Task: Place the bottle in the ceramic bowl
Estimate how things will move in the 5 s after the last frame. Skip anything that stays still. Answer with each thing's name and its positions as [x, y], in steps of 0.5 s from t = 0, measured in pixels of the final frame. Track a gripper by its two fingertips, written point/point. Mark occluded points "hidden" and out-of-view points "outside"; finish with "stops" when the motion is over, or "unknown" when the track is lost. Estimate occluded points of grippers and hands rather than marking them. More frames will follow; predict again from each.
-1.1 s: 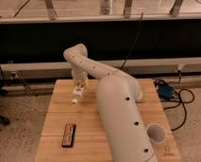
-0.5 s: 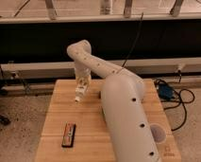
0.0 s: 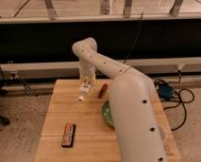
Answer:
small clear bottle with white cap: [85, 89] [88, 90] [95, 92] [101, 94] [108, 95] [111, 97] [113, 99] [115, 101] [116, 102] [117, 103] [117, 104]
robot's right gripper: [88, 84]/[86, 83] [90, 85]/[89, 85] [96, 87]/[95, 87] [104, 89]/[103, 89] [110, 91]/[109, 91] [115, 93]/[113, 93] [117, 96]/[115, 95] [118, 97]/[116, 97] [118, 98]/[117, 98] [120, 100]/[116, 98] [124, 102]/[113, 97]

